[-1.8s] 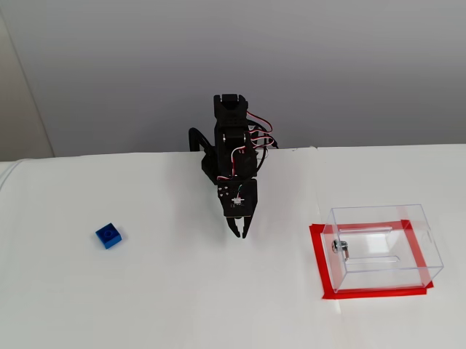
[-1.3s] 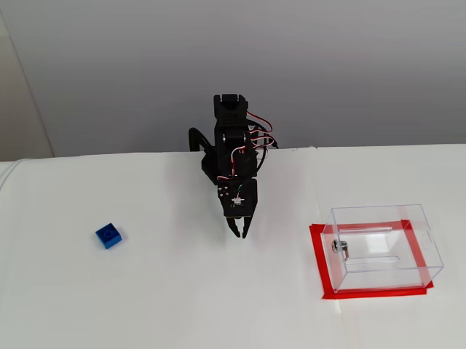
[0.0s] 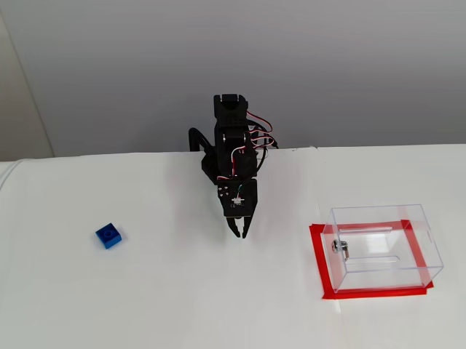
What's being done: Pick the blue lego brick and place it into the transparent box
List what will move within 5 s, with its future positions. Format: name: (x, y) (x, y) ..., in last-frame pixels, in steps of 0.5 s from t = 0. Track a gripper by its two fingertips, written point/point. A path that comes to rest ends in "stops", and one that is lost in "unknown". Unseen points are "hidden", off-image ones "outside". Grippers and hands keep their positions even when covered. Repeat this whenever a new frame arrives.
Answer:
gripper: (241, 235)/(241, 235) (241, 235)/(241, 235) (241, 235)/(241, 235) (241, 235)/(241, 235) (241, 235)/(241, 235) (241, 235)/(241, 235) (241, 234)/(241, 234) (242, 227)/(242, 227) (219, 227)/(219, 227) (181, 221)/(180, 220) (147, 212)/(146, 212)

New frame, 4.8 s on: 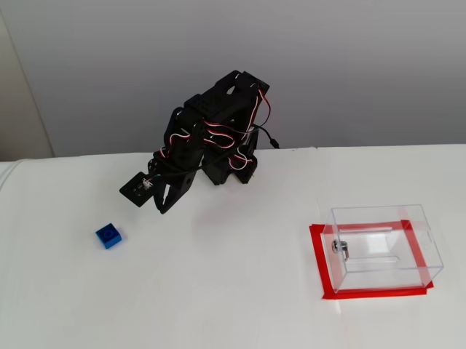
gripper: (159, 212)/(158, 212) (126, 213)/(125, 212) (106, 216)/(106, 216) (92, 223)/(75, 211) (100, 235)/(76, 222) (111, 244)/(87, 233) (114, 245)/(91, 234) (117, 245)/(95, 234) (118, 245)/(97, 234) (119, 245)/(103, 237) (119, 245)/(107, 240)

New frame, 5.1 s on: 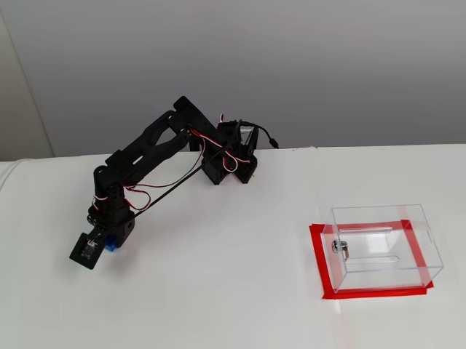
blue lego brick: (110, 239) (107, 239) (101, 238) (140, 222) (264, 220) (351, 203) (367, 211) (382, 220) (382, 241) (378, 265) (376, 274)
gripper: (119, 245)/(107, 240) (121, 249)/(110, 244) (108, 248)/(97, 243) (144, 243)/(129, 238) (266, 240)/(252, 241) (351, 216)/(345, 222) (371, 212)/(368, 220) (382, 223)/(382, 231) (388, 222)/(387, 234) stops

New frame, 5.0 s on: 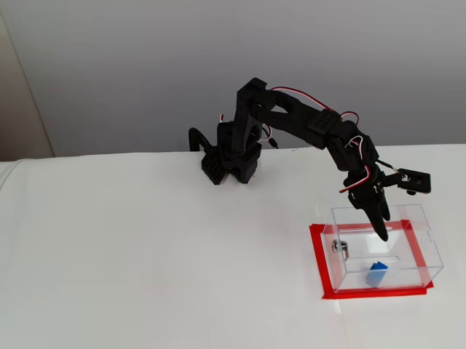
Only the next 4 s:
gripper: (388, 222)/(387, 237) (385, 214)/(385, 214) (334, 210)/(334, 210) (285, 209)/(285, 209) (257, 213)/(256, 213) (249, 228)/(249, 228) (244, 238)/(243, 238) (240, 236)/(240, 236) (240, 235)/(240, 235)

